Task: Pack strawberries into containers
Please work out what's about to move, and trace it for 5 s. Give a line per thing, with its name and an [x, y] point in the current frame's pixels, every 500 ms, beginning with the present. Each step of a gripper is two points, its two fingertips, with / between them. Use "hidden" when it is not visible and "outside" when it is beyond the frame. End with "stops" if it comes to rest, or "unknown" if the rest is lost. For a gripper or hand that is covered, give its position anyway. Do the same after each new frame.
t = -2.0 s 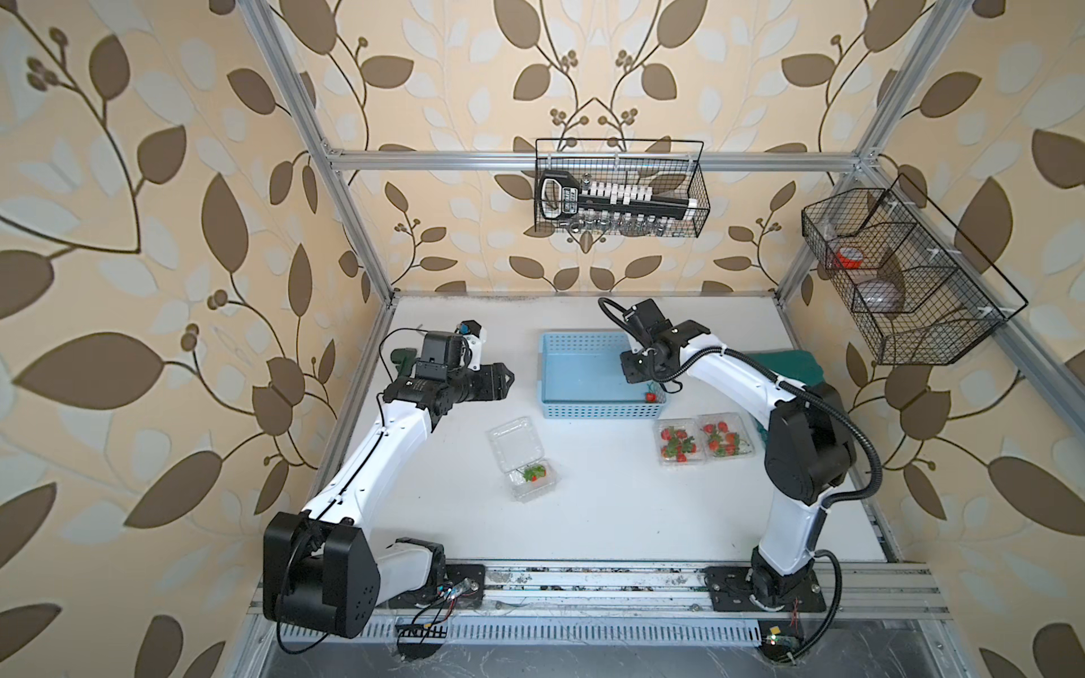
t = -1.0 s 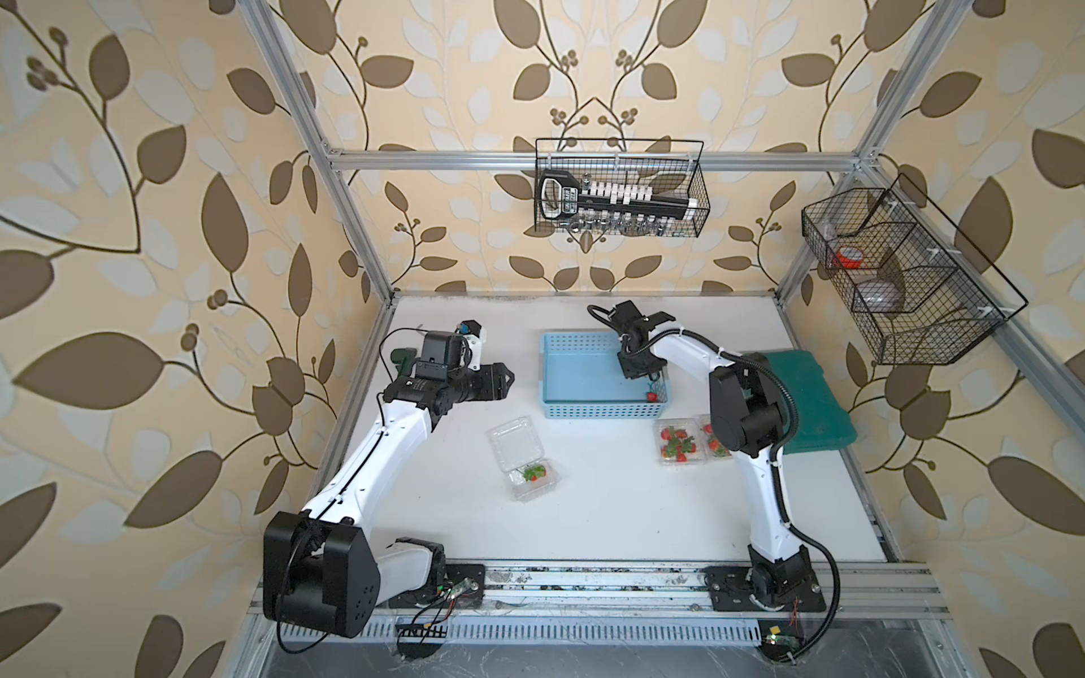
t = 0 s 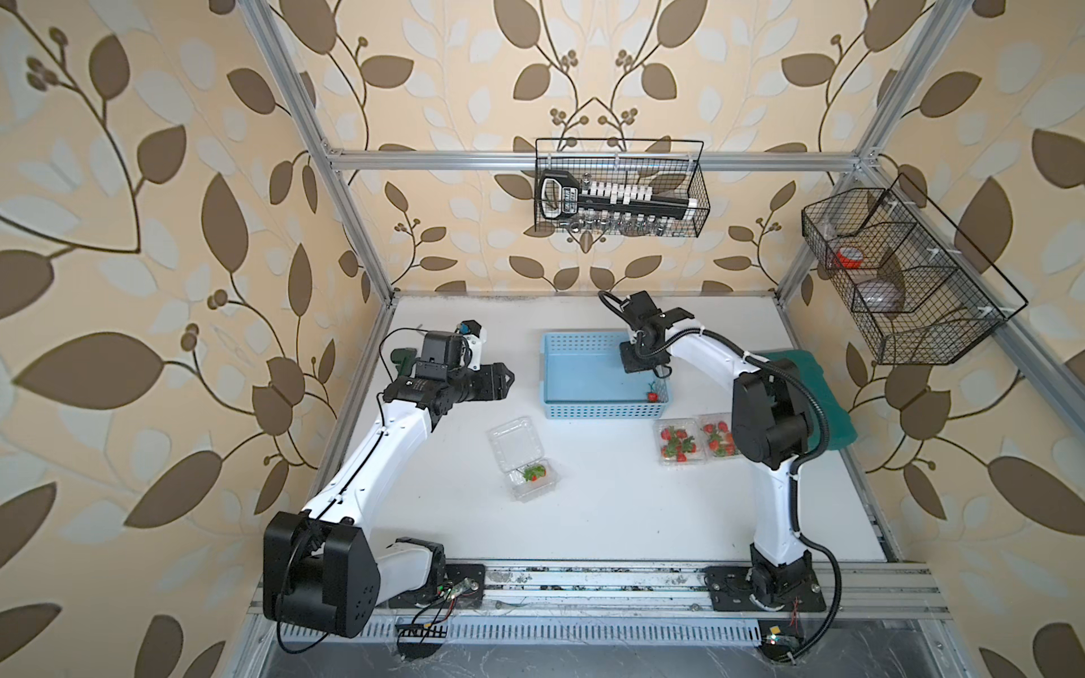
red strawberry: hidden hidden [528, 458] [518, 473] stops
red strawberry: [653, 397] hidden [653, 397] [653, 397] hidden [653, 397] [653, 397] [653, 396] [651, 395] [639, 386] [632, 378]
robot's right gripper: [636, 364]/[636, 364] [594, 387]/[594, 387] [535, 468]/[535, 468] [523, 476]/[526, 474] [539, 442]/[544, 438] [628, 374]/[640, 371] [638, 394]/[652, 389] [642, 401]/[653, 397] [643, 400]/[643, 400] [633, 375]/[633, 375] [626, 366]/[626, 366]

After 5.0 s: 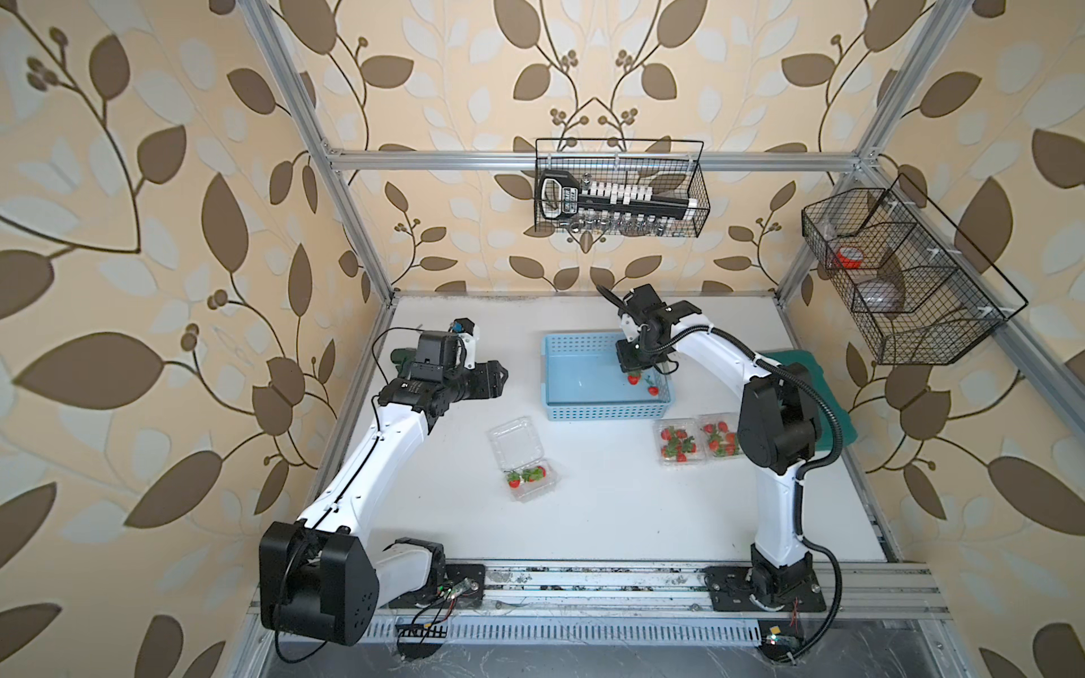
red strawberry: [632, 378] [601, 389] [554, 451] [539, 474] stops
robot's right gripper: [626, 366]/[626, 366] [604, 366]/[604, 366] [539, 447]/[539, 447] [531, 466]/[532, 466] [533, 458]/[539, 454] [623, 356]/[635, 357] [630, 363]/[645, 368] [634, 366]/[648, 372] [634, 358]/[644, 362] [639, 361]/[639, 361] [625, 351]/[625, 351]

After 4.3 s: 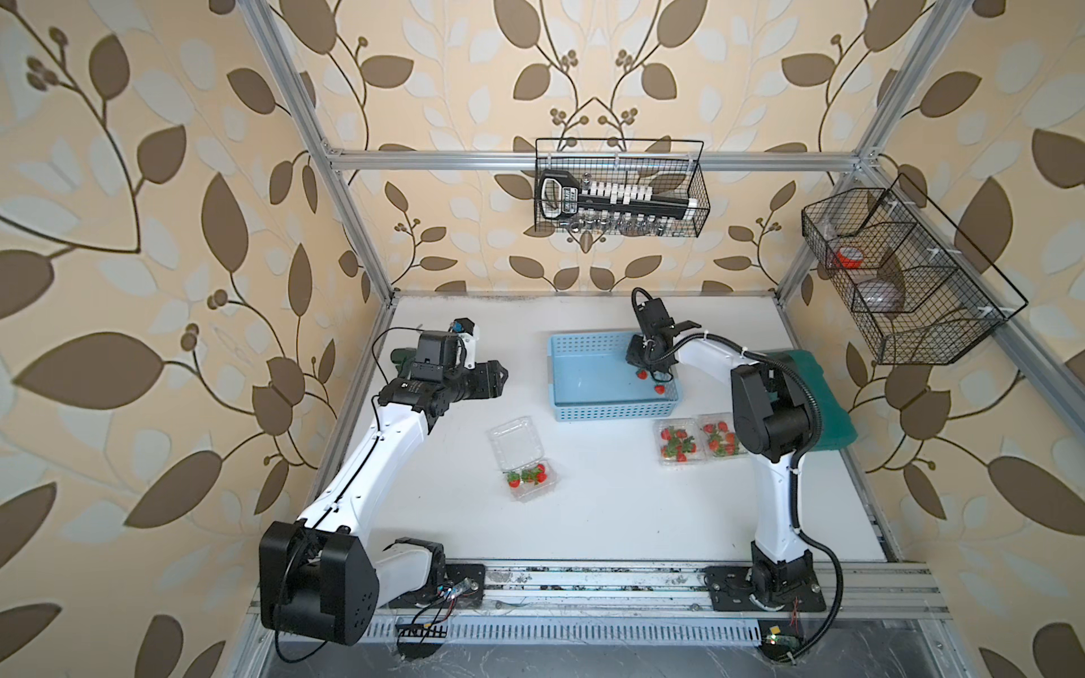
red strawberry: [641, 373] hidden hidden hidden hidden [517, 475] stops
robot's right gripper: [637, 360]/[641, 361] [639, 353]/[639, 353] [572, 397]/[572, 397] [526, 465]/[526, 465] [518, 475]/[519, 475] [529, 458]/[535, 455] [631, 377]/[647, 376] [650, 382]/[667, 376] [654, 384]/[667, 380] [659, 381]/[659, 381] [645, 366]/[645, 366]

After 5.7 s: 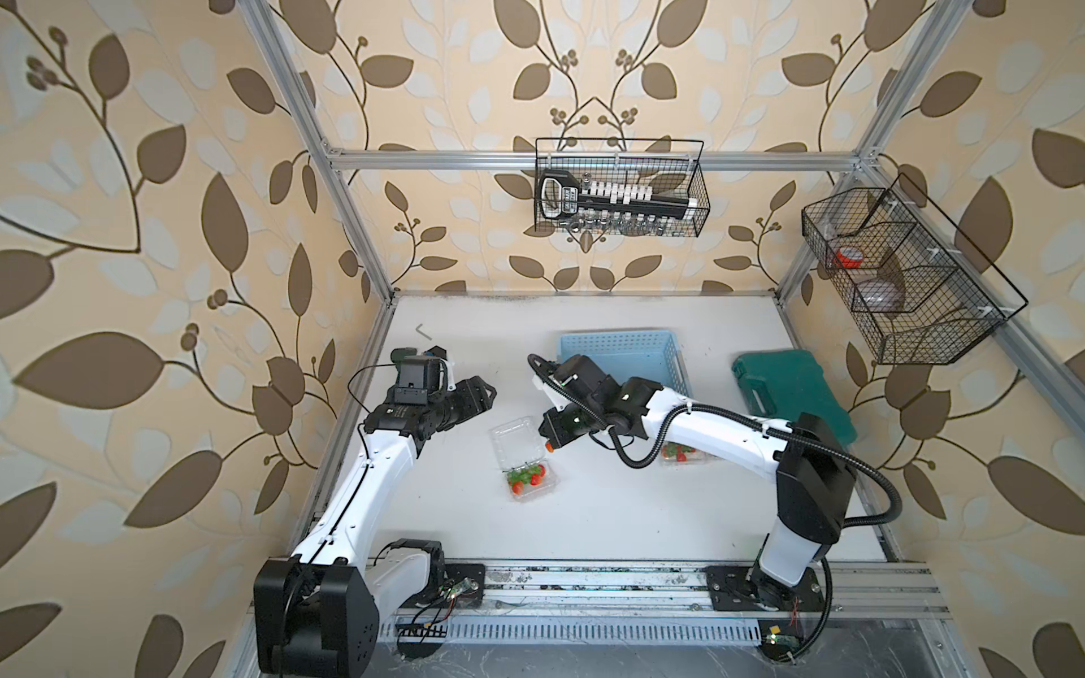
red strawberry: [517, 485] [517, 485] [517, 485] [517, 485] [520, 491] [527, 482] [535, 460] [540, 457] [541, 461] [546, 467] [547, 469]
red strawberry: [536, 478] [536, 478] [535, 478] [534, 478] [537, 482] [540, 473] [541, 453] [542, 452] [542, 453] [547, 454] hidden
red strawberry: [549, 446] [544, 466] [544, 472] [544, 473] [546, 478] [546, 468] [543, 445] [544, 444] [541, 443] [542, 444] hidden
leafy strawberry: [532, 470] [532, 470] [532, 470] [532, 470] [535, 474] [534, 467] [530, 452] [532, 451] [531, 448] [531, 449] hidden
robot's left gripper: [469, 405]/[495, 392] [474, 416]/[497, 399] [474, 411]/[496, 394] [470, 413]/[491, 394] [467, 408]/[488, 389] [473, 407]/[493, 389] [482, 412]/[500, 394] [487, 407]/[504, 391] [495, 410]/[512, 394] [506, 414]/[525, 401] [524, 424]/[548, 420]
robot's right gripper: [541, 431]/[541, 431] [529, 460]/[529, 460] [536, 468]/[543, 463] [547, 464]/[555, 461] [558, 484]/[563, 482] [566, 490]/[566, 490] [560, 461]/[560, 461] [563, 459]/[563, 459] [558, 453]/[561, 451] [566, 445]/[574, 441] [600, 427]/[609, 426]

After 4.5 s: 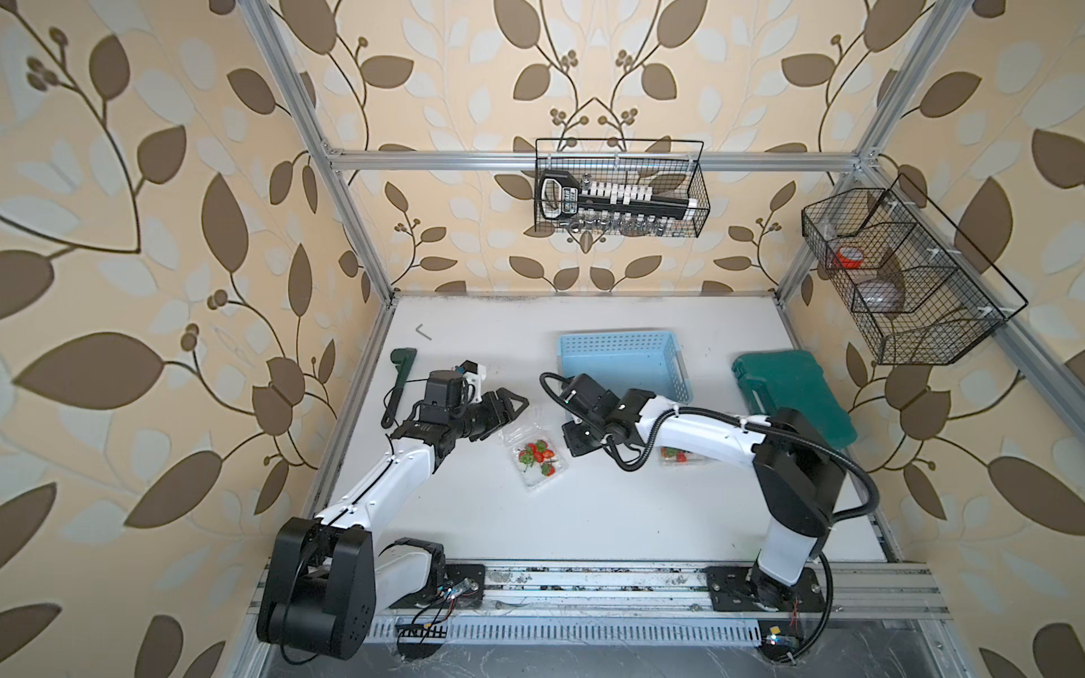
robot's left gripper: [507, 414]/[527, 401] [525, 426]/[550, 423] [526, 451]/[554, 455] [520, 462]/[547, 467] [519, 462]/[546, 468] stops
robot's right gripper: [568, 442]/[577, 439] [599, 428]/[608, 428] [580, 448]/[587, 447] [564, 458]/[574, 457] [559, 464]/[570, 463] stops

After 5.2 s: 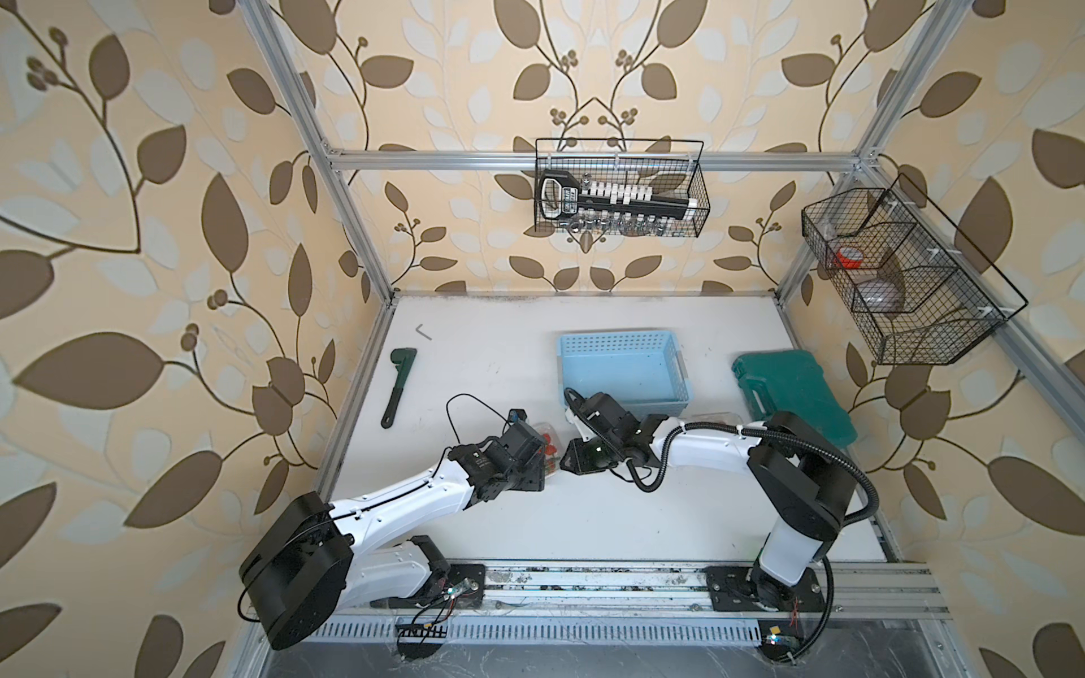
robot's left gripper: [511, 468]/[542, 470] [511, 459]/[542, 460] [433, 407]/[477, 392] [413, 424]/[455, 411] [429, 405]/[469, 398] stops
robot's right gripper: [562, 466]/[569, 465] [564, 455]/[576, 453] [684, 367]/[728, 378] [727, 406]/[771, 419] [712, 392]/[754, 398] [711, 388]/[752, 393] [706, 388]/[747, 390] stops

